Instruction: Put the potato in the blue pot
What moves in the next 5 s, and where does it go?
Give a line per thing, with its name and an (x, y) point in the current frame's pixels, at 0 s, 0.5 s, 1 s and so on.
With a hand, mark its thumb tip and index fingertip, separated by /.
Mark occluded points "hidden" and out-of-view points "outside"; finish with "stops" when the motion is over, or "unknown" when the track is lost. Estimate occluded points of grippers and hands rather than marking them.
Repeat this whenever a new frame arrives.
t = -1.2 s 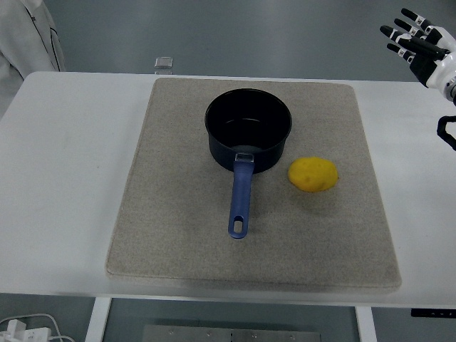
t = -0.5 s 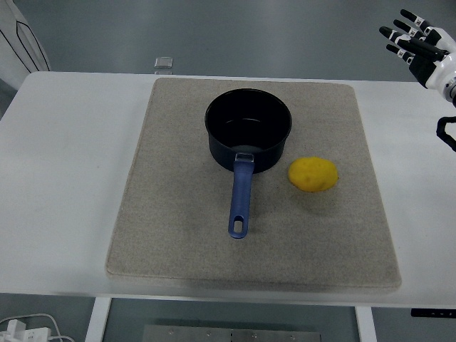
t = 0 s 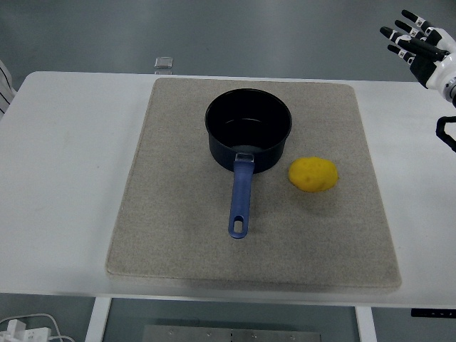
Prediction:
five-fingered robot hand: (380, 29)/(403, 11) (380, 29)/(402, 12) (379, 31)/(400, 13) (377, 35)/(398, 17) (358, 66)/(377, 34) (337, 127)/(342, 79) (321, 178)/(314, 127) (313, 192)/(303, 143) (310, 195)/(298, 151) (311, 191)/(299, 154) (313, 187)/(302, 152)

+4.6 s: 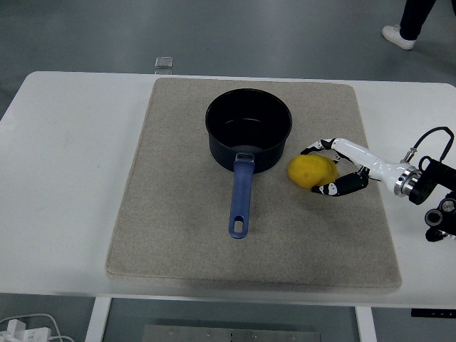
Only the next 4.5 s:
yellow potato: (313, 172) (314, 169) (329, 150) (385, 70) (316, 71) (255, 81) (252, 124) (253, 117) (254, 130) (252, 140)
five-fingered robot hand: (311, 190)/(300, 154) (314, 186)/(303, 151) (326, 167)/(318, 131) (380, 89)/(377, 49) (313, 90)/(307, 51) (254, 99)/(244, 61) (251, 140)/(243, 106) (251, 132)/(245, 99) (252, 129)/(247, 84) (265, 100)/(269, 48)

